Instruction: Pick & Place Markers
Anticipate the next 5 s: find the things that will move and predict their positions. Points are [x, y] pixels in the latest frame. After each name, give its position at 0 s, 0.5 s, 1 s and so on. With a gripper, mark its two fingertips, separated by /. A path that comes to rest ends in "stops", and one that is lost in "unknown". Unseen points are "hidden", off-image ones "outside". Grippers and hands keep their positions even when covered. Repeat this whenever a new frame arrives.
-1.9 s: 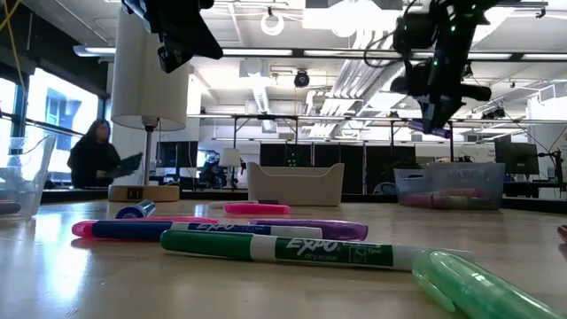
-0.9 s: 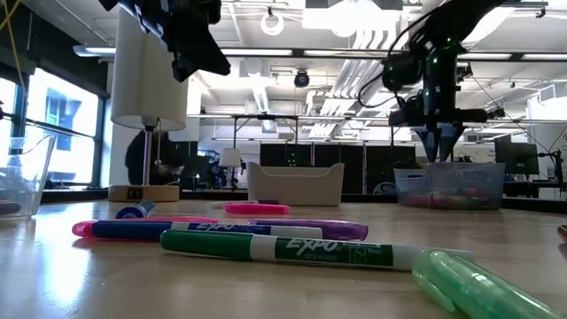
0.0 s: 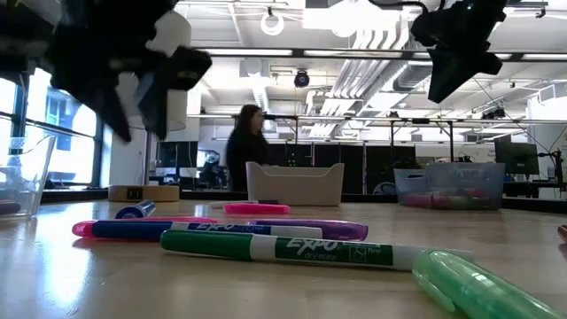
blue marker: [136, 211] [129, 211] [149, 197] [249, 127] [314, 50] hidden hidden hidden [338, 2] [376, 36] [426, 128]
robot's left gripper: [165, 131]/[135, 132] [145, 204]/[111, 211] [138, 229]/[126, 232] [248, 145]/[243, 147] [330, 40]/[331, 36] outside outside outside outside [297, 31]/[301, 13] [262, 66]/[266, 51]
robot's right gripper: [431, 102]/[434, 103] [432, 95]/[435, 96] [429, 93]/[432, 94] [430, 93]/[433, 94] [405, 54]/[407, 58] outside outside outside outside [359, 25]/[362, 28] [410, 129]/[414, 130]

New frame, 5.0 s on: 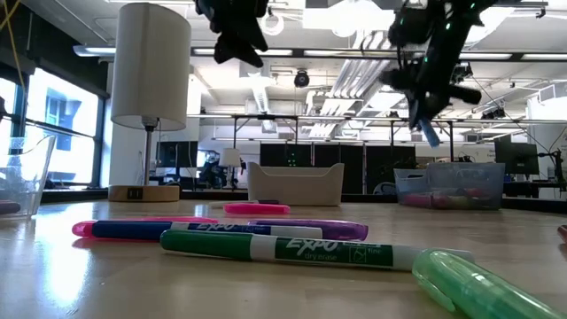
blue marker: [426, 128] [423, 154] [420, 181] [423, 190] stops
pink highlighter: [146, 225] [146, 225] [146, 225] [146, 225] [146, 225] [146, 225] [142, 224] [138, 223] [150, 213] [194, 176] [258, 135]
green Expo marker: [315, 251] [315, 251] [315, 251] [315, 251] [315, 251] [315, 251] [302, 268] [290, 285] [289, 288] [286, 282] [281, 278]
blue Expo marker: [206, 232] [206, 232] [206, 232] [206, 232] [206, 232] [206, 232] [172, 237] [138, 242] [130, 241] [127, 239] [126, 237]
green highlighter: [485, 294] [485, 294] [485, 294] [485, 294] [485, 294] [485, 294] [492, 295] [499, 296] stops
robot's left gripper: [262, 66]/[266, 51] [255, 86]/[258, 70] [259, 102]/[258, 95] [263, 75]/[268, 64] [205, 125]/[205, 117] [164, 184]/[153, 187] [185, 201]/[177, 208] [198, 206]/[194, 213] [180, 238]/[179, 241] [235, 149]/[235, 149] [282, 120]/[283, 119]
robot's right gripper: [410, 129]/[414, 130] [416, 171]/[423, 171] [411, 170]/[422, 170] [422, 104]/[432, 107] [432, 59]/[437, 66] [443, 47]/[446, 56] [443, 44]/[447, 53] [443, 44]/[447, 53] [440, 42]/[444, 51] [434, 50]/[438, 58] [405, 66]/[411, 74]

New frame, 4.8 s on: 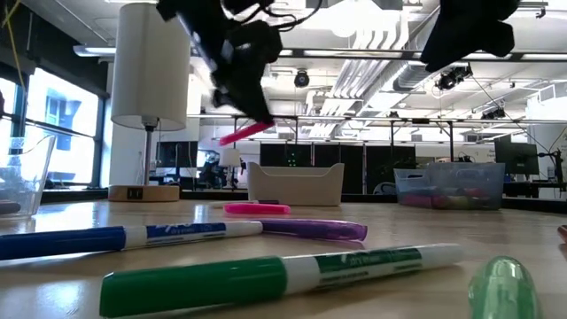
pink highlighter: [246, 132] [276, 138] hidden hidden hidden hidden hidden hidden hidden hidden hidden
green Expo marker: [280, 276] [283, 281] [284, 282] [284, 283] [284, 282] [283, 281] [283, 281] [283, 281] [283, 281] [293, 221] [305, 147]
robot's left gripper: [269, 125]/[270, 124] [293, 134]/[294, 133] [304, 168]/[304, 168] [297, 162]/[301, 161] [302, 129]/[303, 128] [217, 124]/[217, 124] [124, 86]/[124, 86] [49, 24]/[49, 24] [7, 6]/[7, 6] stops
robot's right gripper: [423, 64]/[428, 72] [379, 65]/[386, 73] [363, 63]/[372, 71] [365, 65]/[373, 73] [389, 70]/[395, 79] [437, 69]/[437, 70] [406, 43]/[406, 43] [341, 98]/[336, 103] [377, 237]/[346, 225] [397, 305]/[391, 300] [344, 180]/[343, 179]

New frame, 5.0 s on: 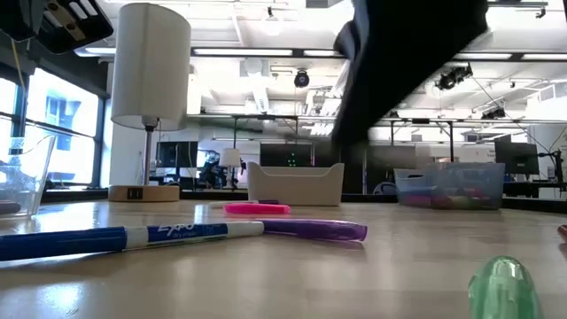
green Expo marker: [306, 142] hidden hidden hidden hidden hidden hidden hidden [7, 35] hidden hidden
robot's left gripper: [9, 10]/[9, 10] [162, 12]/[161, 9] outside outside outside outside outside outside [22, 36]/[27, 31] outside outside
robot's right gripper: [340, 158]/[339, 158] outside outside outside outside outside outside outside outside outside outside

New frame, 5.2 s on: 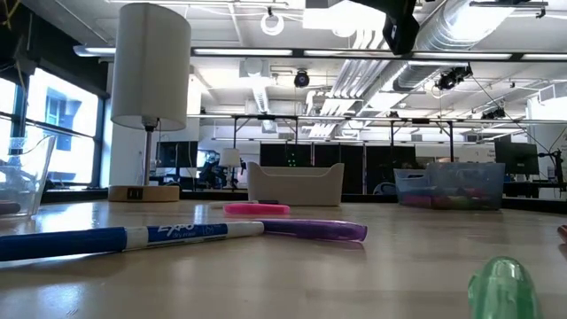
purple highlighter: [309, 229] [309, 229] [309, 229] [309, 229] [309, 229] [309, 229] [311, 228] [324, 222] [344, 213] [340, 113] [304, 99]
robot's left gripper: outside outside [35, 38]/[35, 38] [152, 72]/[152, 72] [157, 81]/[157, 81] [111, 89]/[111, 89] [101, 91]/[101, 91] [103, 91]/[103, 91] [115, 92]/[115, 92] [149, 85]/[149, 85] [187, 91]/[187, 91]
robot's right gripper: outside outside outside outside [318, 25]/[318, 25] [306, 116]/[309, 118] [313, 206]/[333, 205] [337, 263]/[344, 258] [346, 218]/[350, 217] [347, 115]/[350, 116] [308, 100]/[309, 101]

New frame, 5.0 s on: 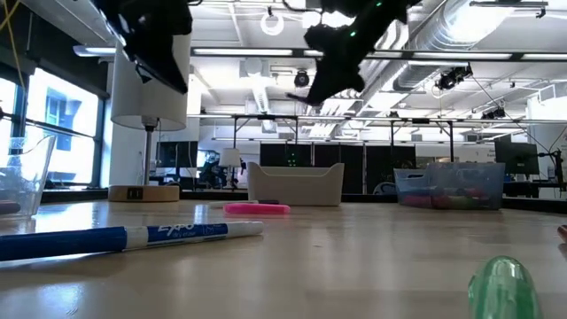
grey marker with dark cap: [244, 204] [244, 204] [244, 204] [244, 204] [244, 204] [244, 204] [244, 204] [244, 204] [242, 204] [236, 204] [230, 205]
robot's left gripper: [187, 91]/[187, 91] [194, 109]/[194, 109] [192, 129]/[194, 126] [208, 141]/[213, 138] [231, 188]/[236, 190] [235, 217]/[241, 218] [239, 212]/[240, 212] [261, 177]/[267, 175] [219, 201]/[231, 201] [214, 217]/[218, 217] [206, 210]/[206, 210]
robot's right gripper: [308, 100]/[309, 101] [297, 166]/[299, 166] [306, 163]/[313, 164] [349, 103]/[357, 106] [372, 63]/[381, 72] [376, 57]/[384, 66] [384, 56]/[387, 65] [380, 59]/[384, 67] [376, 59]/[382, 67] [366, 50]/[373, 59] [365, 49]/[372, 58]

